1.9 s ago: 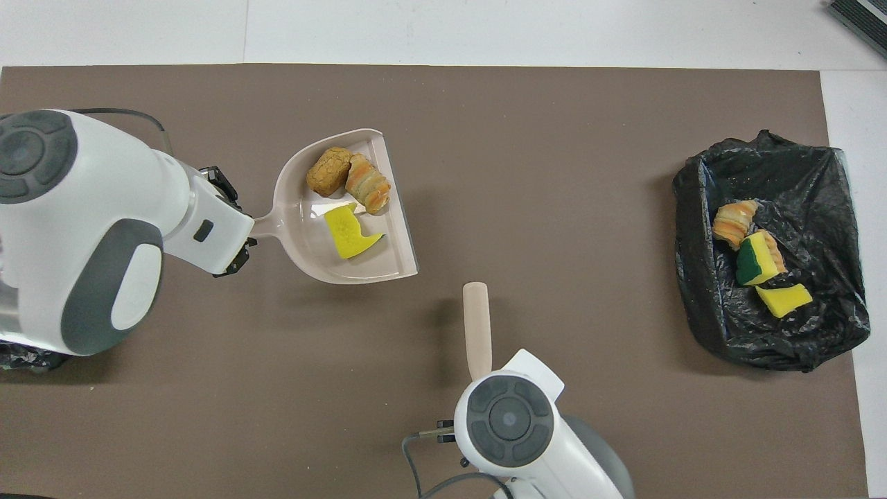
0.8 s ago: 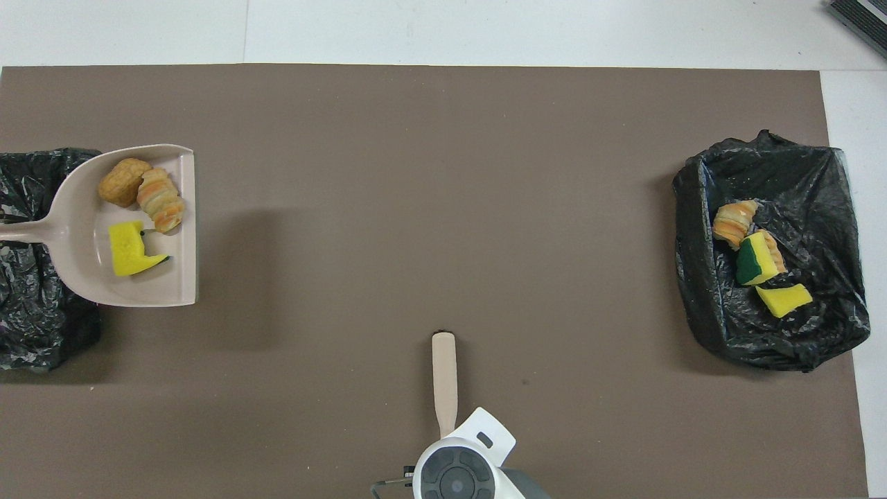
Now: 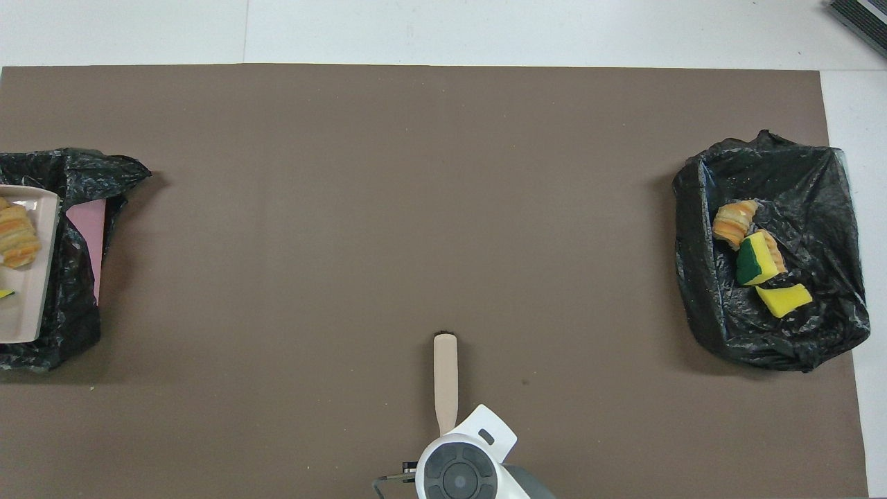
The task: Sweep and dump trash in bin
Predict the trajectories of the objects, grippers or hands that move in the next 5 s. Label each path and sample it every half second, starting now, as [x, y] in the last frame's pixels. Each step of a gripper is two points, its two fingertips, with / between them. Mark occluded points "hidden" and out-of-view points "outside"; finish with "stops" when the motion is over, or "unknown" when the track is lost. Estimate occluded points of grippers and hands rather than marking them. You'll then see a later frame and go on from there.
beige dustpan: [7, 263] hidden hidden hidden hidden [100, 266] [164, 253] [244, 233] [319, 230] [377, 230] [428, 234]
striped croissant: [14, 234] [4, 238] [40, 245] [42, 245] hidden hidden hidden hidden [42, 245] stops
robot's left gripper: outside outside outside outside outside outside [103, 316]/[81, 305] [229, 293]/[206, 289] [325, 291]/[302, 290] [378, 295]/[357, 293] [437, 292]/[418, 292]
robot's right gripper: [465, 467]/[437, 468] [479, 422]/[436, 418] [564, 357]/[506, 349] [706, 309]/[636, 301] [801, 285]/[721, 270] [836, 255]/[750, 239] [836, 251]/[751, 235] [837, 249]/[755, 233] [845, 251]/[762, 239] stops

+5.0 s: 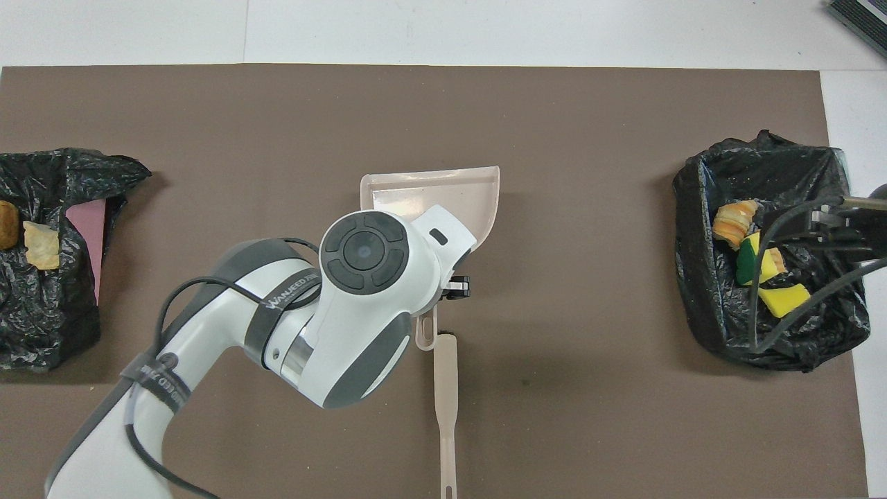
robot's left gripper: [439, 292]/[420, 292] [451, 289]/[433, 290] [449, 279]/[430, 280] [450, 253]/[397, 260] [369, 202]/[316, 218] [281, 190]/[221, 200] [258, 190]/[197, 198] [203, 180]/[136, 186] [144, 199]/[68, 198] [127, 217]/[49, 216] [130, 234]/[51, 233]
robot's right gripper: [850, 252]/[766, 239] [856, 252]/[772, 239] [868, 252]/[788, 240] stops

